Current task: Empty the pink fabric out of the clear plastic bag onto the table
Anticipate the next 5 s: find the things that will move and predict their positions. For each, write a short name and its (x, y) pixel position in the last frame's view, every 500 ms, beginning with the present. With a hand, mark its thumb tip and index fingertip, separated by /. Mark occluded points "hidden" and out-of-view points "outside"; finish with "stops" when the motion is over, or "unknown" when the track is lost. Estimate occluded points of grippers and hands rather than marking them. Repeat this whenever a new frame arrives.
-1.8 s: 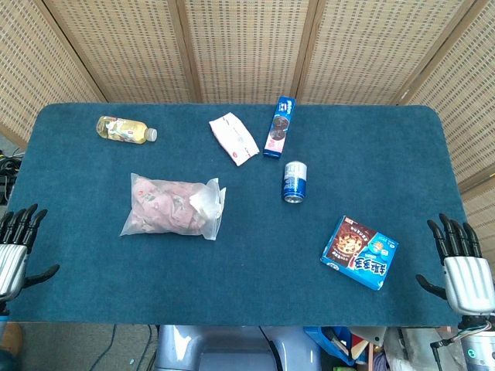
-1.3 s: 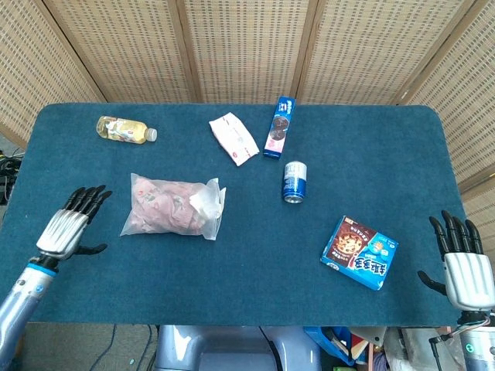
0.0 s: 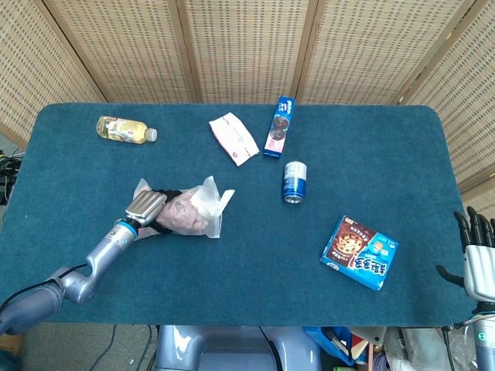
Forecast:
clear plastic bag: (181, 210) (189, 207) (216, 200) (246, 195) (267, 186) (273, 185) (274, 183) (271, 181) stops
pink floral fabric: (181, 210) (191, 207) (215, 200) (245, 194) (266, 186) (272, 185) (273, 183) (270, 182) stops
left robot hand: (171, 231)/(182, 192) (173, 224)/(183, 189) (188, 215)/(206, 180) (215, 208)/(235, 172) (233, 199)/(254, 162) (239, 198)/(261, 161) (241, 197)/(263, 160) (240, 196)/(262, 159) stops
right robot hand: (437, 267)/(455, 212) (428, 263)/(446, 208) (408, 243)/(419, 188) (377, 223)/(378, 175) (351, 213)/(349, 168) (325, 210)/(322, 167) (304, 209)/(302, 164) (293, 210)/(295, 160) (286, 212)/(290, 157) (295, 211)/(293, 157) (307, 207)/(297, 157)

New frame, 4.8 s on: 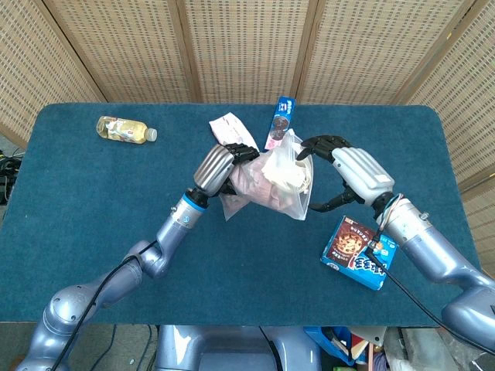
clear plastic bag: (268, 179) (271, 179) (274, 180) (272, 180) (269, 179) (266, 179) (262, 179) (264, 192) (281, 234) (272, 214) (261, 220)
pink floral fabric: (268, 179) (271, 180) (274, 181) (272, 181) (270, 181) (267, 181) (263, 180) (264, 192) (281, 230) (272, 212) (262, 219)
left robot hand: (237, 193)/(258, 155) (240, 194)/(261, 155) (243, 194)/(265, 154) (243, 193)/(264, 153) (242, 192)/(264, 152) (238, 193)/(264, 152) (235, 196)/(265, 134) (224, 195)/(245, 134) (202, 188)/(214, 129) (187, 195)/(200, 145) (187, 211)/(204, 172)
right robot hand: (309, 206)/(298, 158) (302, 207)/(295, 155) (300, 210)/(291, 155) (300, 208)/(291, 159) (299, 205)/(291, 163) (295, 206)/(286, 167) (289, 206)/(282, 174) (282, 204)/(280, 193) (279, 207)/(277, 197) (277, 210)/(275, 200) (272, 210)/(271, 200)

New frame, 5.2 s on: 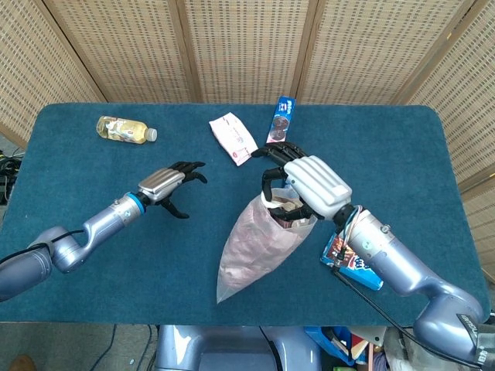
clear plastic bag: (261, 240) (255, 226) (247, 226) (238, 244) (239, 247) (236, 242) (235, 241) (234, 241) (235, 240) (235, 240) (234, 235)
pink floral fabric: (261, 238) (256, 223) (248, 222) (238, 240) (240, 243) (237, 239) (236, 238) (236, 238) (237, 237) (236, 237) (236, 231)
left robot hand: (189, 216)/(207, 182) (191, 220)/(210, 186) (198, 226)/(217, 194) (209, 231)/(229, 193) (210, 237)/(234, 197) (205, 240)/(234, 198) (204, 240)/(234, 199) (204, 238)/(232, 200) (205, 233)/(225, 207) (205, 229)/(221, 209) (202, 224)/(216, 206)
right robot hand: (270, 210)/(268, 200) (254, 213)/(253, 204) (249, 223)/(246, 213) (239, 228)/(236, 218) (233, 232)/(230, 222) (232, 231)/(230, 221) (233, 230)/(230, 221) (233, 230)/(230, 221) (236, 230)/(233, 221) (237, 230)/(235, 220) (241, 226)/(239, 217)

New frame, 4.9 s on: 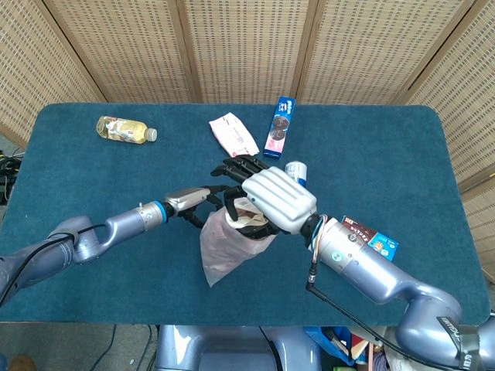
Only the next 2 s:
clear plastic bag: (234, 238) (236, 220) (226, 214) (189, 211) (141, 204)
pink floral fabric: (235, 235) (239, 217) (236, 210) (254, 206) (280, 203)
left robot hand: (204, 226)/(220, 208) (193, 212)/(203, 199) (172, 204)/(177, 196) (129, 198)/(133, 191) (78, 189)/(81, 184)
right robot hand: (237, 230)/(234, 220) (258, 213)/(257, 203) (286, 204)/(286, 195) (320, 195)/(322, 186) (354, 185)/(356, 177)

